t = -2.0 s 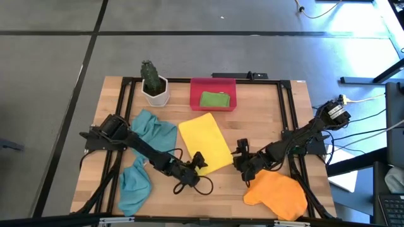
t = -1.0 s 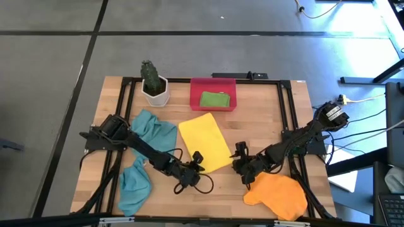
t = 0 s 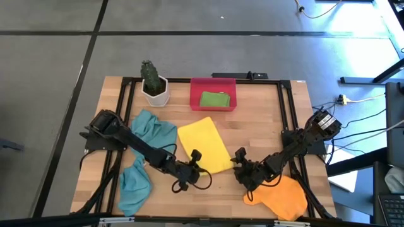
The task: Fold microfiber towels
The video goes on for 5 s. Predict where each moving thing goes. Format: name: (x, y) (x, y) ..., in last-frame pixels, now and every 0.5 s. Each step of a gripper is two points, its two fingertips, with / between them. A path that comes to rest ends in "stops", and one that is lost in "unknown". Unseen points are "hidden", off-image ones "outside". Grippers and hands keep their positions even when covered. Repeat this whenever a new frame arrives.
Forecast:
yellow microfiber towel: (205, 146) (204, 146) (203, 145) (203, 145) (204, 145) (207, 145) (208, 149) (209, 155) (210, 158) (209, 151) (210, 146)
robot's left gripper: (205, 172)/(205, 172) (207, 163)/(207, 163) (207, 156)/(207, 156) (206, 156)/(206, 156) (204, 156)/(204, 156) (202, 162)/(202, 162) (203, 167)/(203, 167) (191, 180)/(191, 180) (195, 171)/(195, 171) (196, 150)/(196, 150) (200, 138)/(200, 138)
robot's right gripper: (234, 167)/(231, 159) (233, 168)/(231, 160) (231, 170)/(228, 162) (227, 168)/(226, 161) (227, 165)/(226, 164) (231, 163)/(231, 163) (237, 167)/(237, 167) (224, 184)/(224, 184) (226, 177)/(226, 177) (224, 156)/(224, 156) (229, 147)/(229, 147)

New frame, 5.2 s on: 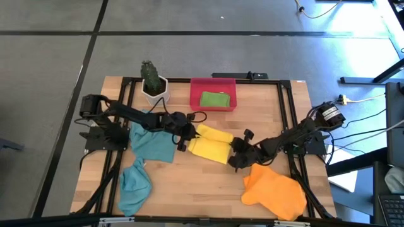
robot's left gripper: (201, 137)/(201, 137) (202, 129)/(202, 129) (201, 121)/(201, 125) (204, 128)/(204, 132) (208, 136)/(207, 139) (200, 129)/(201, 132) (200, 127)/(200, 130) (198, 123)/(199, 126) (204, 122)/(204, 125) (205, 123)/(205, 126) (202, 137)/(202, 140)
robot's right gripper: (230, 144)/(230, 144) (230, 136)/(230, 136) (228, 134)/(230, 132) (230, 131)/(234, 126) (223, 128)/(226, 124) (220, 152)/(221, 148) (223, 157)/(223, 156) (230, 157)/(230, 155) (228, 157)/(228, 155) (230, 156)/(230, 154) (232, 152)/(233, 151)

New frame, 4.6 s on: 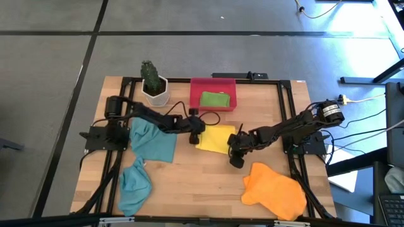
robot's left gripper: (204, 125)/(204, 128) (200, 139)/(200, 142) (199, 134)/(198, 137) (198, 125)/(198, 127) (193, 133)/(193, 134) (195, 157)/(195, 158) (197, 161)/(197, 162) (200, 150)/(198, 155) stops
robot's right gripper: (232, 154)/(232, 153) (234, 152)/(235, 150) (234, 145)/(234, 144) (235, 152)/(235, 151) (237, 144)/(237, 143) (235, 129)/(236, 128) (240, 137)/(240, 137) (228, 163)/(226, 158) (227, 161)/(224, 153) (224, 161)/(223, 155) (222, 157)/(222, 157)

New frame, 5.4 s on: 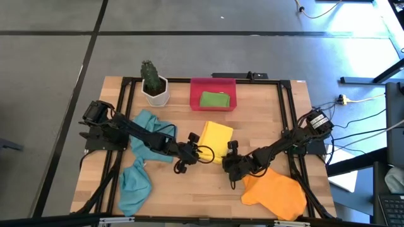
yellow microfiber towel: (215, 143) (216, 143) (217, 143) (216, 143) (216, 145) (216, 147) (215, 148) (217, 148) (217, 148) (217, 148) (215, 151)
robot's left gripper: (202, 153)/(200, 157) (201, 153)/(199, 158) (201, 154)/(197, 161) (201, 148)/(198, 155) (206, 150)/(202, 156) (207, 156)/(202, 161) (205, 160)/(203, 162) (204, 158)/(204, 158) (205, 157)/(205, 157) (205, 157)/(205, 157) (202, 161)/(202, 161)
robot's right gripper: (222, 158)/(222, 158) (226, 158)/(226, 158) (226, 155)/(226, 155) (226, 155)/(226, 155) (226, 156)/(226, 156) (227, 156)/(227, 156) (229, 158)/(229, 158) (231, 166)/(230, 161) (232, 168)/(230, 159) (228, 166)/(226, 162) (227, 168)/(227, 168)

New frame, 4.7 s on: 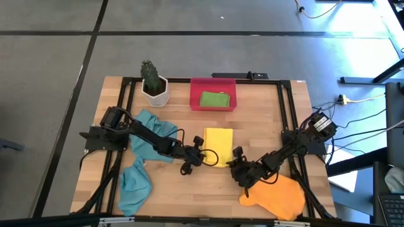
yellow microfiber towel: (217, 148) (214, 153) (211, 155) (211, 155) (210, 153) (209, 154) (209, 162) (209, 158) (206, 165) (204, 165) (203, 155)
robot's left gripper: (205, 158)/(205, 158) (200, 163)/(200, 163) (194, 165)/(193, 166) (199, 163)/(195, 169) (200, 162)/(196, 169) (197, 166)/(197, 167) (197, 172)/(197, 172) (197, 168)/(197, 168) (195, 176)/(195, 176) (194, 165)/(194, 165) (193, 151)/(193, 152)
robot's right gripper: (227, 164)/(227, 164) (224, 173)/(224, 173) (223, 171)/(223, 171) (221, 171)/(221, 171) (220, 168)/(220, 168) (220, 169)/(220, 169) (220, 180)/(220, 180) (222, 169)/(222, 169) (220, 178)/(220, 178) (216, 166)/(216, 166) (215, 150)/(216, 149)

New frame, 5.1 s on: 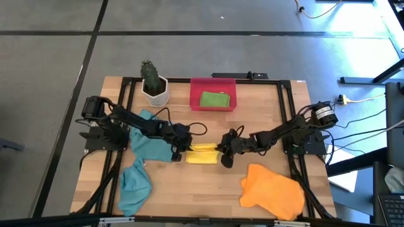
yellow microfiber towel: (203, 153) (203, 152) (203, 151) (203, 151) (204, 146) (204, 144) stops
robot's left gripper: (193, 150)/(193, 151) (196, 143)/(195, 146) (196, 134)/(195, 139) (201, 145)/(200, 150) (199, 133)/(199, 138) (194, 128)/(195, 133) (192, 151)/(191, 156) (193, 146)/(191, 156) (196, 140)/(193, 150) (194, 143)/(193, 145) (194, 144)/(194, 144)
robot's right gripper: (215, 150)/(216, 148) (215, 149)/(216, 144) (218, 140)/(220, 134) (211, 152)/(211, 149) (212, 145)/(212, 144) (211, 142)/(211, 141) stops

